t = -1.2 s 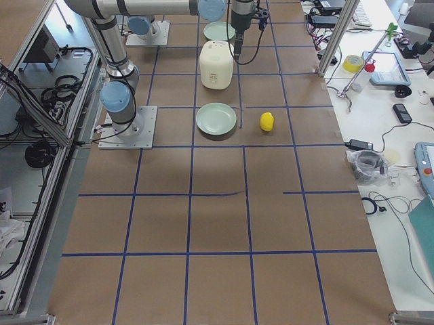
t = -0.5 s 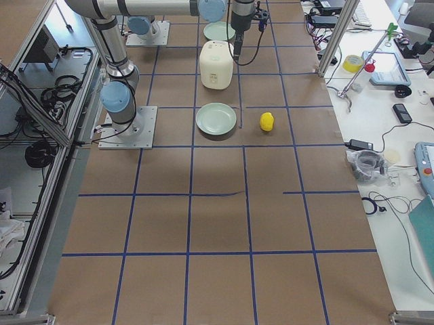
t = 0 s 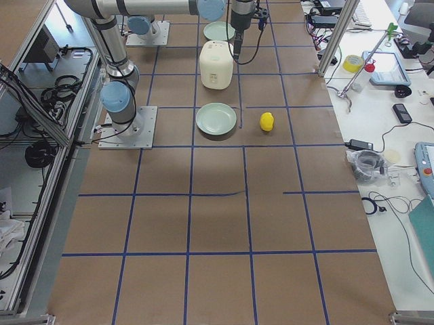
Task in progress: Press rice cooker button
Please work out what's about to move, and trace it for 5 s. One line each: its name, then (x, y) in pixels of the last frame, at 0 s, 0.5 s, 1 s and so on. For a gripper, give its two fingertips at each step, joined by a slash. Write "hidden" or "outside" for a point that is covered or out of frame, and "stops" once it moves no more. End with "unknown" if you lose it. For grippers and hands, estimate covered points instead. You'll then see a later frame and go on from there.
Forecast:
black robot gripper: (236, 59)/(236, 58) (235, 59)/(235, 58) (231, 56)/(231, 54) (225, 50)/(225, 49) (220, 50)/(220, 49) (217, 53)/(217, 52) (214, 56)/(214, 55) stops

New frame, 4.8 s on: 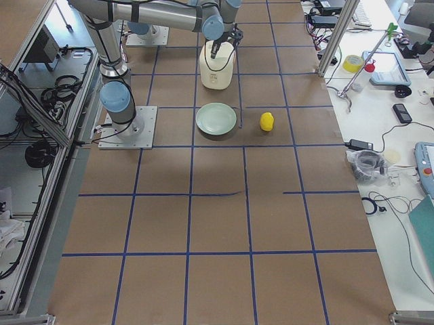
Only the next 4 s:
white rice cooker lid: (216, 53) (217, 52) (217, 50) (218, 37) (219, 29) stops
black robot gripper: (213, 58)/(213, 57) (215, 56)/(215, 55) (218, 54)/(218, 53) (229, 53)/(229, 52) (237, 55)/(237, 54) (239, 60)/(239, 58) (241, 64)/(241, 63) (240, 66)/(240, 65) (237, 65)/(237, 64)

